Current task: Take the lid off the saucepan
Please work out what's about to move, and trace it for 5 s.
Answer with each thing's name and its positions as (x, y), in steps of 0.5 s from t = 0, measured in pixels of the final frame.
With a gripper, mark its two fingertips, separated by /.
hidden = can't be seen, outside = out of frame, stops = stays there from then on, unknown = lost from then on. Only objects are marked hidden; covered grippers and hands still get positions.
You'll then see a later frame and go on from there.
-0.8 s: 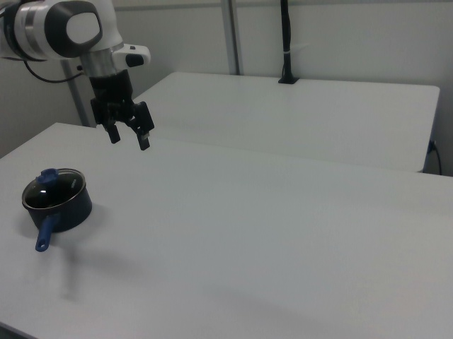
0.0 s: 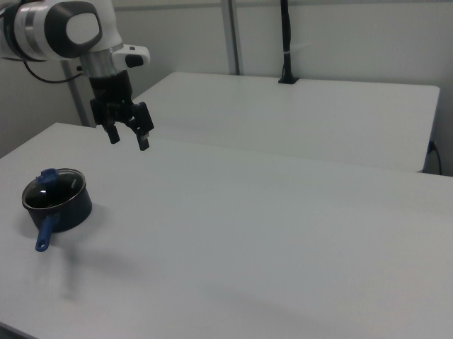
glass lid with blue knob: (54, 188) (54, 188) (54, 188) (53, 188) (53, 188) (52, 188) (52, 188) (52, 188) (60, 182) (88, 182) (127, 207)
gripper: (145, 149)/(118, 143) (133, 147)/(106, 143) (98, 147)/(68, 145) (66, 155)/(34, 155) (57, 171)/(29, 170) (59, 177)/(36, 175) (61, 176)/(34, 173) (60, 180)/(37, 179) (60, 179)/(43, 177) (114, 170)/(97, 167) (177, 221)/(160, 218)

